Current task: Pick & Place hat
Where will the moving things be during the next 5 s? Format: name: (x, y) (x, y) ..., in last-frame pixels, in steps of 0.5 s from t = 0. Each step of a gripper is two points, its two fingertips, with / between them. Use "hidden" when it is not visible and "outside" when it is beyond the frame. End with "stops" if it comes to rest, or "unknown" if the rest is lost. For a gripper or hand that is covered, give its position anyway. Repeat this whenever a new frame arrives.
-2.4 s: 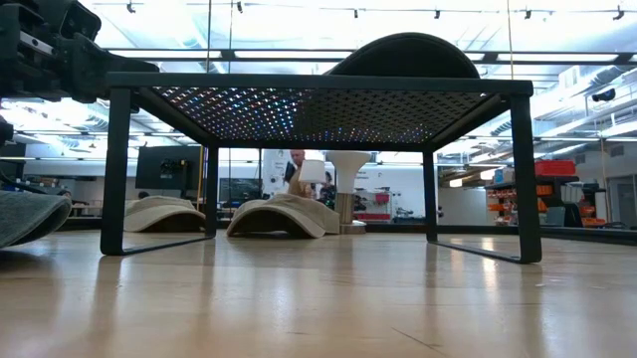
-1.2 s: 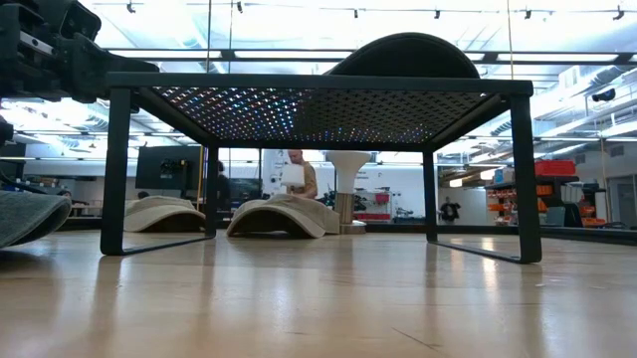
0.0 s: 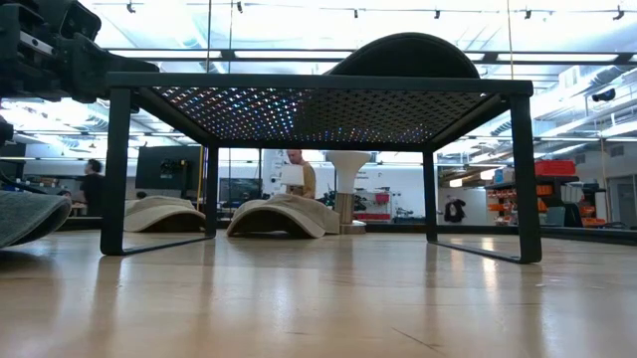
tan baseball cap: hidden (603, 19) (532, 3) hidden (364, 1) (373, 2) hidden hidden (280, 5) (235, 16) (225, 27)

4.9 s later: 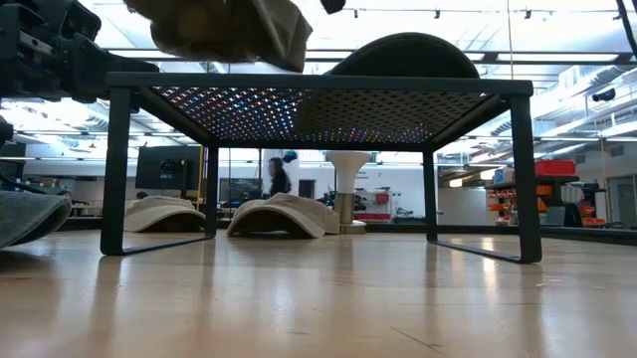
tan baseball cap: (225, 25) (224, 36) (232, 49) (239, 56) (244, 57) (251, 60) stops
robot's right gripper: outside outside (237, 5)/(237, 5) (243, 13)/(243, 13) (245, 17)/(245, 17) (250, 24)/(250, 24) (250, 25)/(250, 25) (252, 28)/(252, 28) (254, 29)/(252, 27) (256, 33)/(251, 26) (259, 33)/(246, 18)

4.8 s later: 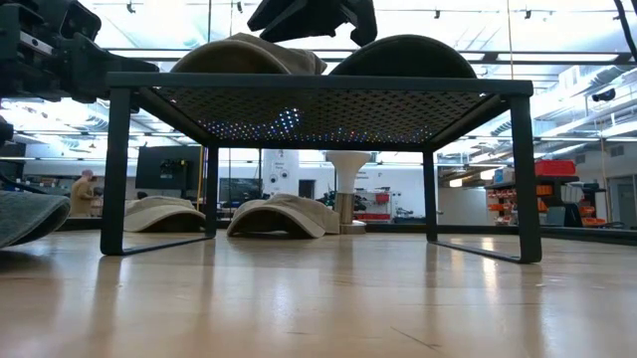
robot's right gripper: (258, 36)/(249, 24) (258, 8)/outside outside outside outside outside outside (321, 4)/(327, 9) (389, 45)/(390, 58) (447, 49)/(440, 66) (477, 80)/(464, 97)

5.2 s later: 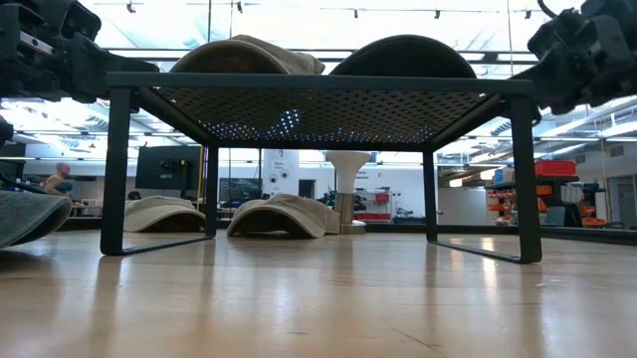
robot's left gripper: (155, 70)/(152, 68) (155, 70)/(152, 68) (155, 70)/(152, 68) (155, 70)/(152, 68) (155, 70)/(152, 68) (155, 70)/(152, 68) (155, 70)/(152, 68) (155, 70)/(152, 68) (149, 33)/(146, 30) outside outside
robot's right gripper: (484, 91)/(472, 105) (503, 107)/(496, 113) (506, 87)/(506, 87) (510, 80)/(509, 80) stops

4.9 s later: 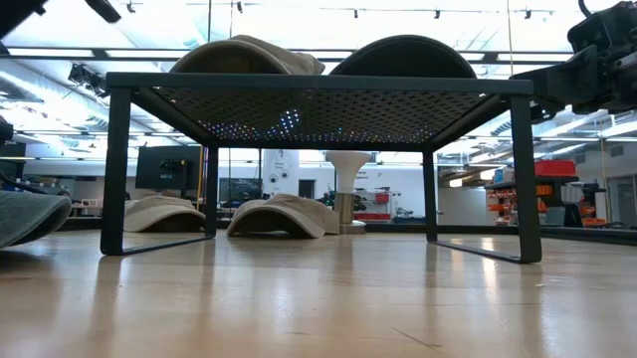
robot's left gripper: outside outside outside outside outside outside outside outside outside (210, 11)/(210, 10) (203, 64)/(204, 63)

